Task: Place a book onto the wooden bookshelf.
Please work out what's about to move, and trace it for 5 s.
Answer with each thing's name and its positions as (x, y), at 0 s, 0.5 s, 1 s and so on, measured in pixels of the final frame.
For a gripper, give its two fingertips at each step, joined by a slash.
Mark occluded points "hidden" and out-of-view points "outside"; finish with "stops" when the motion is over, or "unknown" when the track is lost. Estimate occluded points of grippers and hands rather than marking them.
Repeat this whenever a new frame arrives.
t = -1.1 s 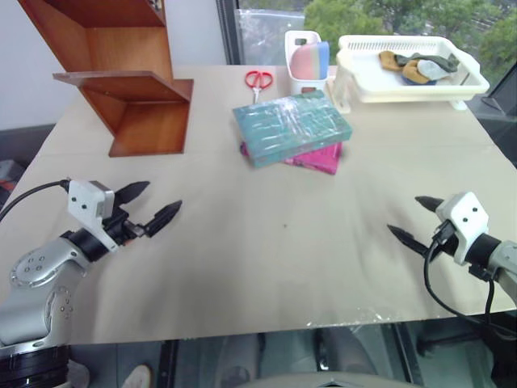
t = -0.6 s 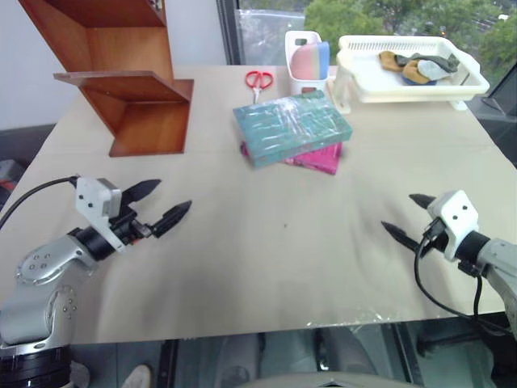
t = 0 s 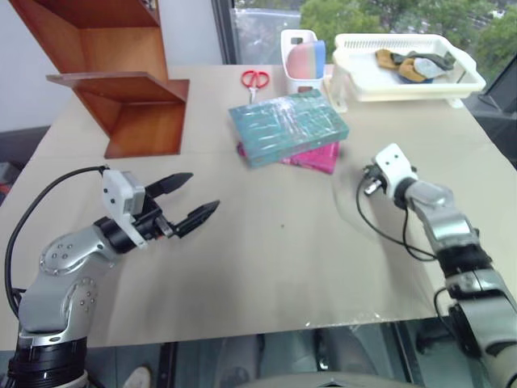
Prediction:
teal book: (288, 127) (283, 126) (277, 126) (275, 126) (270, 128) (261, 131) (255, 133) (270, 131) (266, 131) (268, 129) (266, 133)
pink book: (288, 142) (285, 141) (282, 138) (280, 137) (278, 138) (275, 138) (281, 137) (293, 136) (287, 135) stops
left gripper: (193, 174)/(220, 200) (192, 174)/(220, 201) (191, 173)/(219, 199) (195, 169)/(223, 195) (198, 172)/(228, 197) (199, 181)/(229, 203) (212, 176)/(234, 194) (259, 158)/(252, 170) (271, 138)/(263, 158) (268, 132)/(262, 152) (258, 142)/(257, 156)
right gripper: (378, 158)/(361, 171) (348, 156)/(328, 170) (332, 161)/(307, 179) (341, 133)/(321, 145) (324, 109)/(307, 120) (303, 125)/(288, 143) (306, 131)/(293, 150) (344, 170)/(329, 202) (363, 171)/(337, 209) (370, 160)/(340, 196) (374, 157)/(342, 194)

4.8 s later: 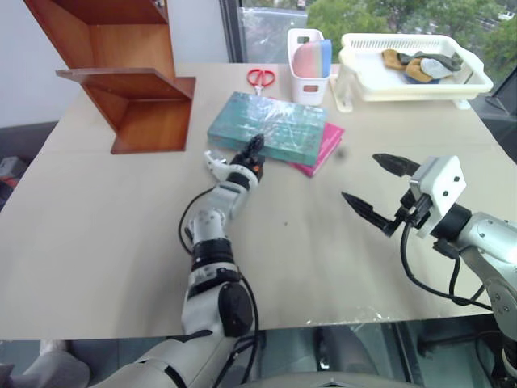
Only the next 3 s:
teal book: (267, 128) (264, 140) (307, 57) (166, 51) (109, 51) (113, 54) (119, 54)
left gripper: (262, 135)/(260, 150) (253, 153)/(251, 166) (271, 55)/(269, 71) (181, 46)/(181, 63) (142, 42)/(140, 67) (136, 35)/(141, 75) (188, 25)/(219, 90)
right gripper: (372, 155)/(341, 192) (376, 161)/(344, 196) (396, 145)/(360, 179) (383, 100)/(346, 139) (374, 90)/(339, 131) (369, 100)/(338, 142) (364, 124)/(338, 161)

